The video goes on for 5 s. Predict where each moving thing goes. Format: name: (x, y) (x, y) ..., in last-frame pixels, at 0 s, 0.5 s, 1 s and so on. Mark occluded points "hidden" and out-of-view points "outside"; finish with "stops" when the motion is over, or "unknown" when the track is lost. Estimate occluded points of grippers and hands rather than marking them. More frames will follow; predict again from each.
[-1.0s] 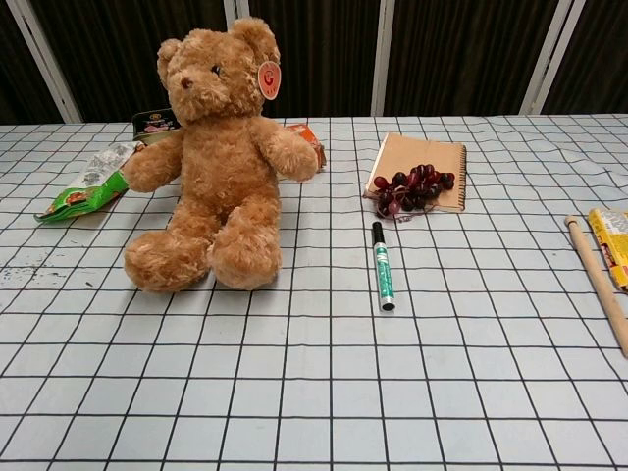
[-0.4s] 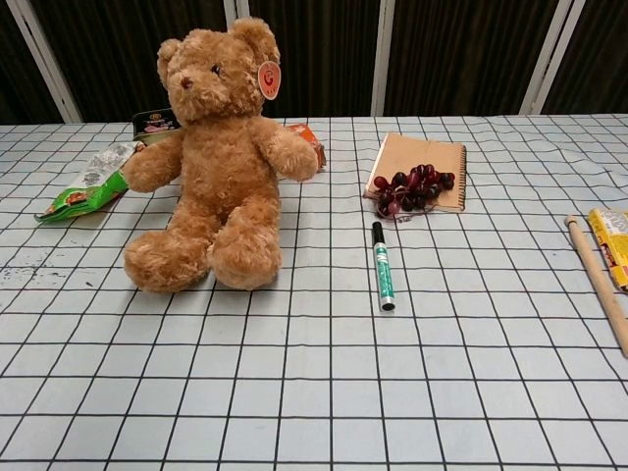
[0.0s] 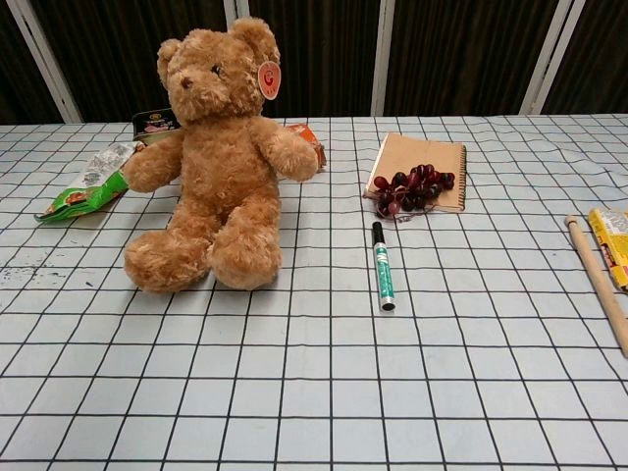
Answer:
brown teddy bear: (220, 165) (220, 165) (220, 165) (229, 165) (233, 165) (223, 166) (218, 166) (224, 164) (223, 165) (232, 164) (222, 167)
robot's left hand: outside outside (119, 185) (154, 179) (159, 174) (129, 154) (142, 159) (145, 170) (142, 170) (143, 150) (63, 150)

